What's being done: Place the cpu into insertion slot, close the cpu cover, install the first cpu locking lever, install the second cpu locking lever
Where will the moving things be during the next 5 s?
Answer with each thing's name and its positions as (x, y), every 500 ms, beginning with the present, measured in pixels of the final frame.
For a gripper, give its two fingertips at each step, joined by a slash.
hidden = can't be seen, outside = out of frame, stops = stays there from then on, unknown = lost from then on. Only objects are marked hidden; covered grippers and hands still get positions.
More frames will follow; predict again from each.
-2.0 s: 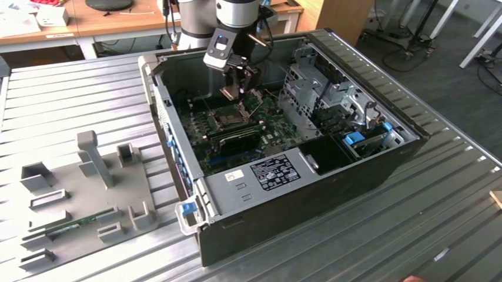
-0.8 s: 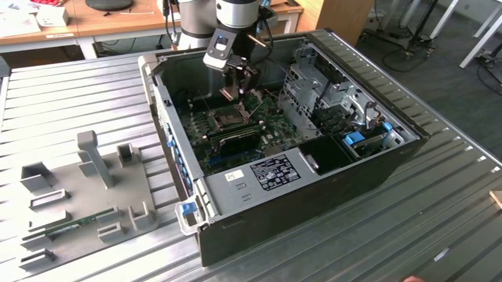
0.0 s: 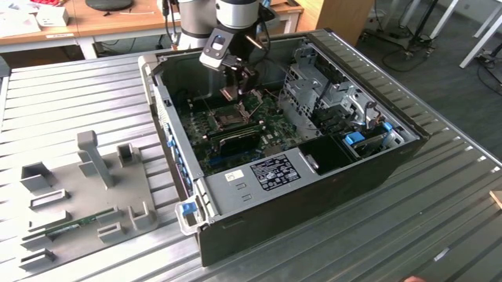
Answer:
cpu chip: (230, 93) (230, 94) (230, 95) (230, 95) (230, 96) (230, 98) (230, 99) (230, 101) stops
gripper: (242, 98)/(233, 87) (242, 99)/(233, 88) (242, 99)/(233, 88) (241, 99)/(233, 88) (241, 101)/(233, 90) (241, 103)/(233, 91) (241, 104)/(233, 93) (240, 107)/(233, 96) stops

